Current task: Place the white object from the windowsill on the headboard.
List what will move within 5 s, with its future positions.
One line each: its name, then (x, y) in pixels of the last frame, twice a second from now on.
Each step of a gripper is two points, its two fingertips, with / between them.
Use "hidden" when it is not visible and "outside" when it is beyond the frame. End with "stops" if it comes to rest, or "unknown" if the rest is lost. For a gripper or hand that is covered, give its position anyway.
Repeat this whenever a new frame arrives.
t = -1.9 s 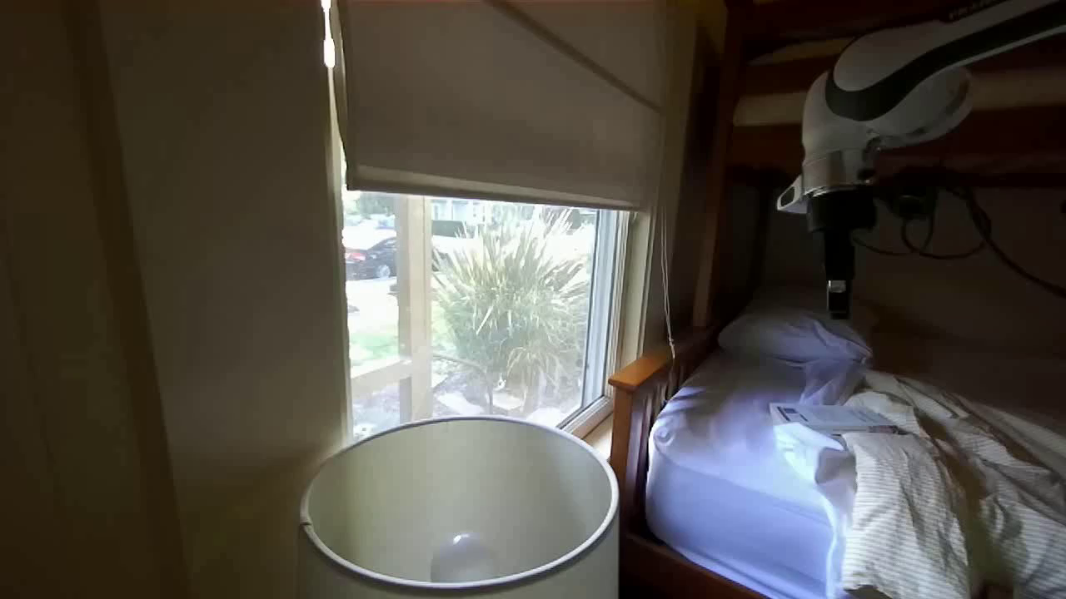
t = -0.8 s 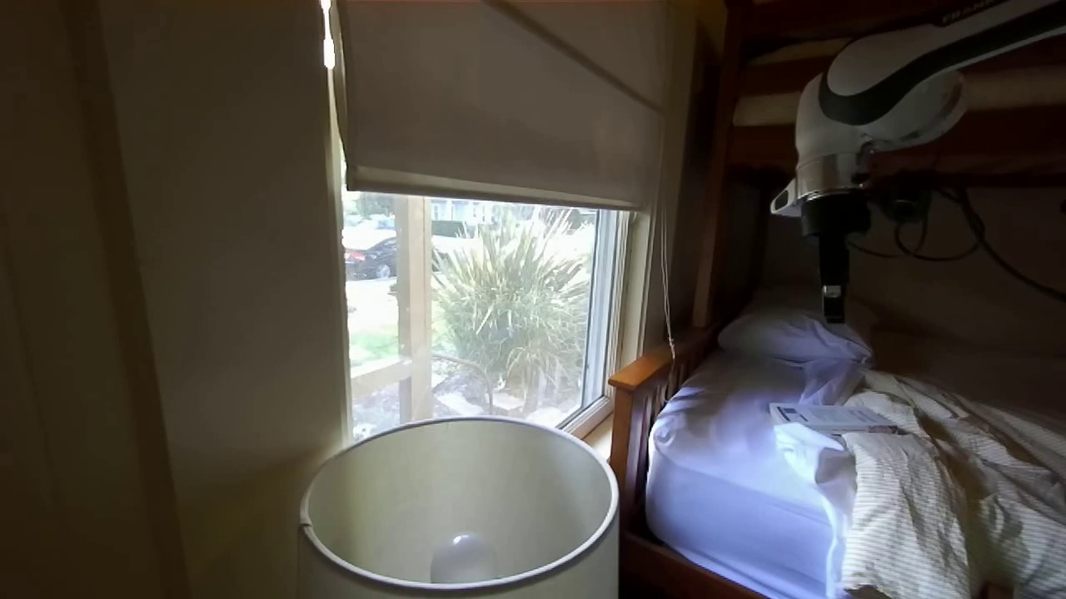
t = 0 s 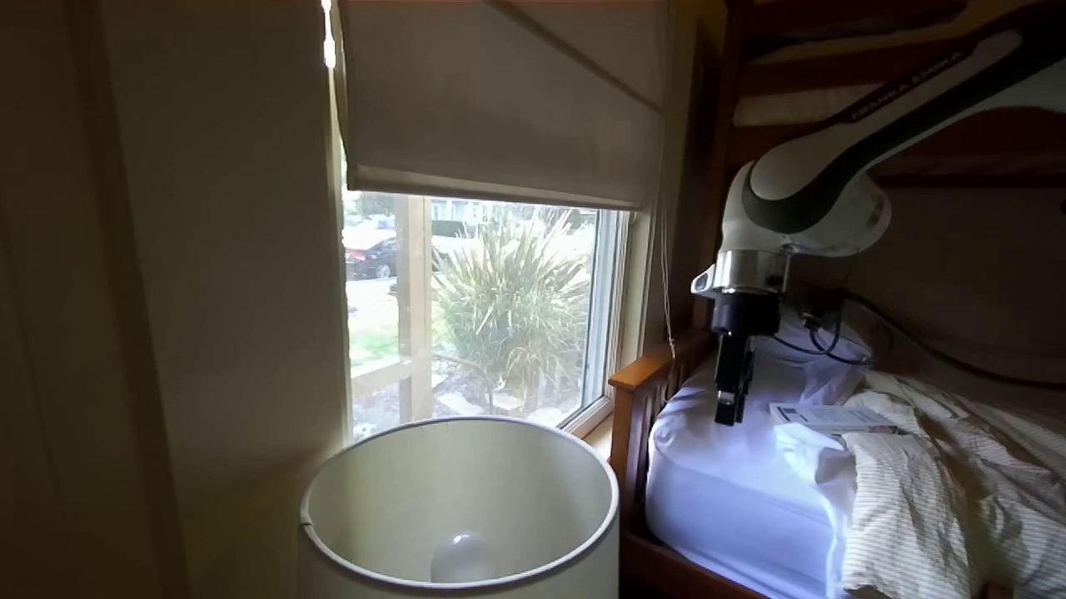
gripper: (734, 421)/(725, 424) (726, 436)/(718, 442) (671, 439)/(653, 453) (667, 442)/(648, 456) (653, 473)/(632, 494) (623, 491)/(592, 515) (628, 483)/(596, 505) (618, 488)/(573, 497) (578, 510)/(533, 520) (568, 519)/(521, 528) (560, 525)/(518, 533)

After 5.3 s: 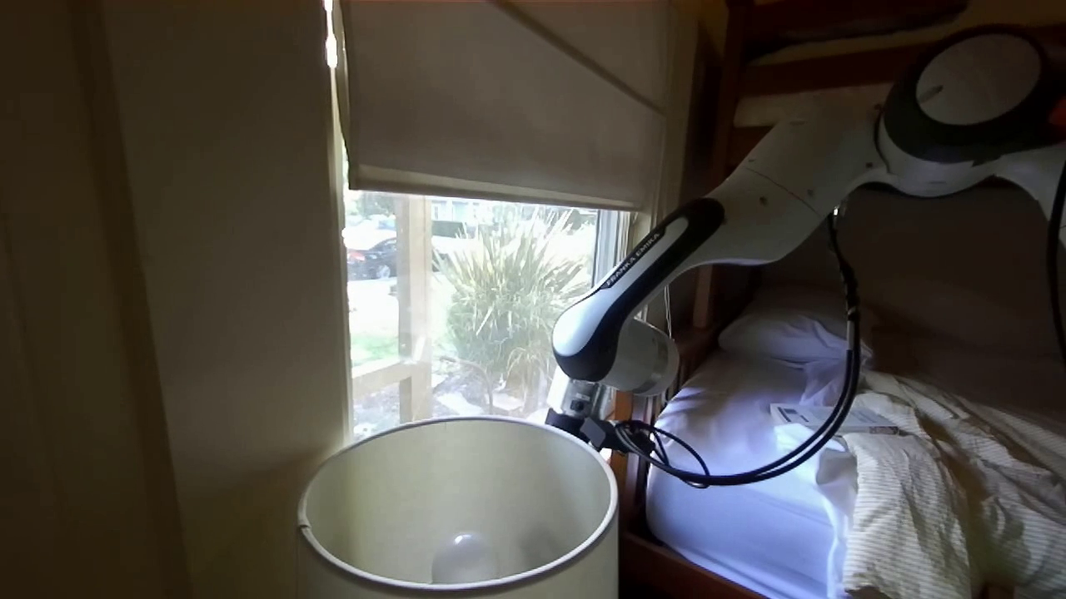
gripper: (560, 524)/(521, 528) (559, 528)/(521, 531) (559, 527)/(521, 531) (559, 529)/(521, 532) (539, 533)/(497, 533) (525, 553)/(482, 554) (516, 557)/(472, 559) (504, 541)/(461, 541) (501, 538)/(459, 542) (503, 550)/(462, 560) (497, 525)/(456, 530)

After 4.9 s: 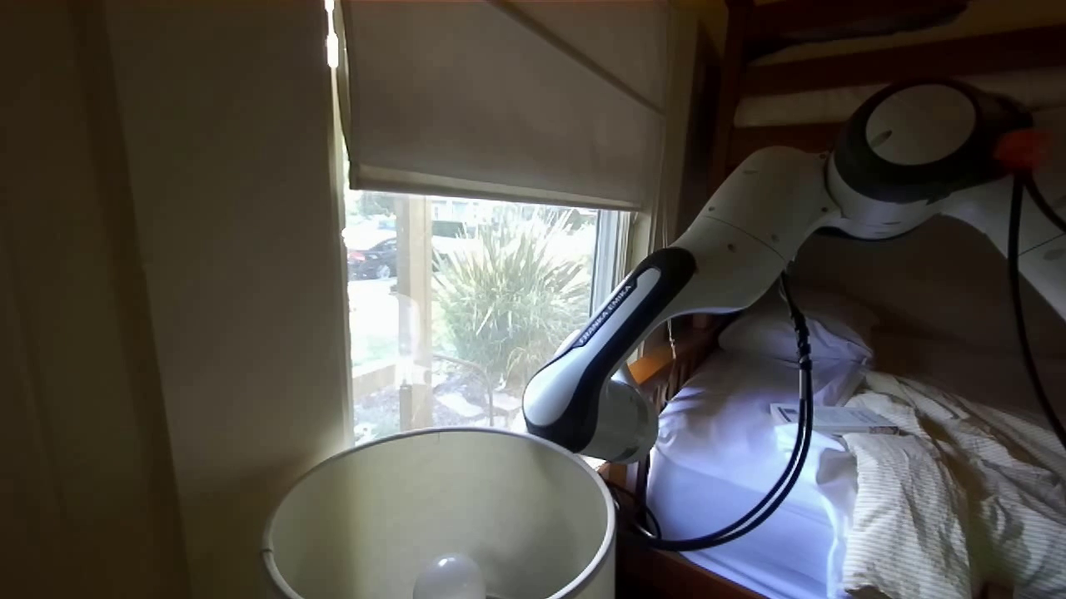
gripper: (499, 536)/(458, 542) (492, 518)/(452, 522) (482, 541)/(445, 550) (484, 552)/(447, 560) (478, 562)/(439, 570) (474, 575)/(435, 585) (465, 573)/(427, 580) (454, 576)/(433, 581) (455, 571)/(438, 575) (503, 519)/(487, 521) (542, 489)/(527, 491)

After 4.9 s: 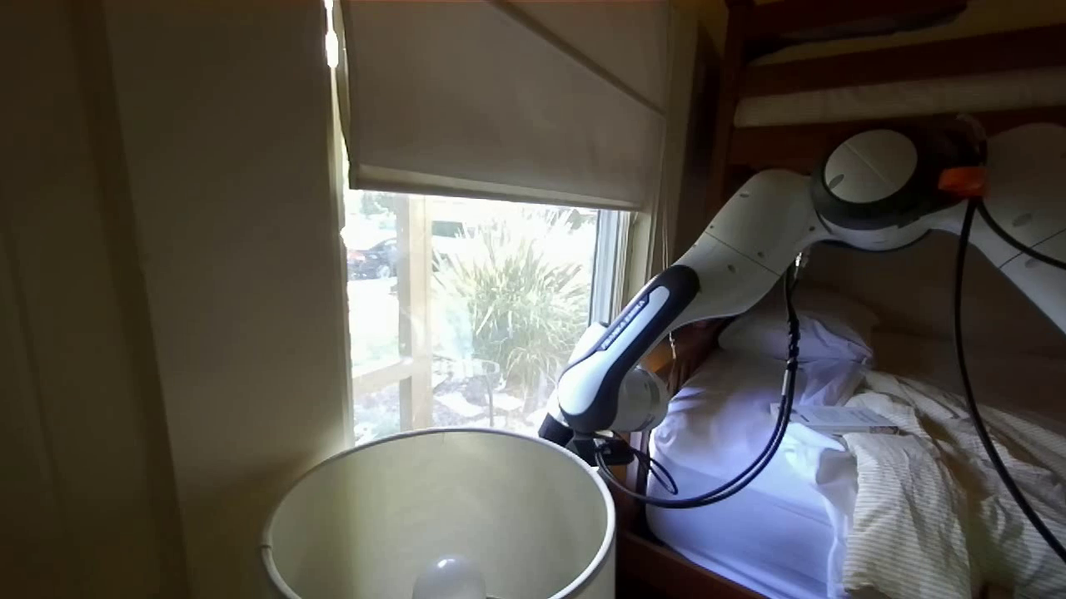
small white oval object: hidden hidden (590, 458) (597, 434) (605, 411) (610, 386) (605, 355) (600, 325) (605, 304) (633, 300) (657, 312)
gripper: (534, 498)/(519, 500) (574, 458)/(559, 459) (600, 453)/(586, 449) (621, 415)/(608, 407) (630, 400)/(617, 388) (615, 399)/(604, 384) (600, 355)/(592, 338) (607, 337)/(600, 320) (611, 311)/(604, 297) (645, 304)/(636, 295) (668, 315)/(658, 309)

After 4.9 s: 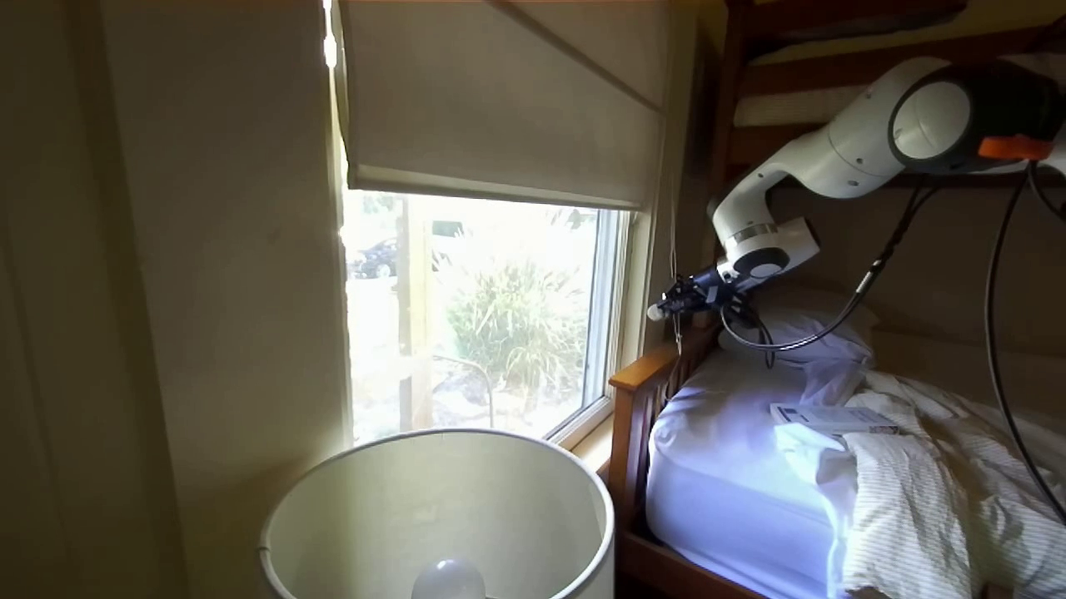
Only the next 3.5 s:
small white oval object: (656, 311) (664, 319) (663, 338) (662, 348) stops
gripper: (669, 312)/(658, 306) (674, 319)/(665, 314) (672, 336)/(662, 331) (673, 350)/(663, 345) (671, 352)/(660, 345) (684, 339)/(660, 325) (691, 305)/(669, 295) (708, 276)/(695, 263)

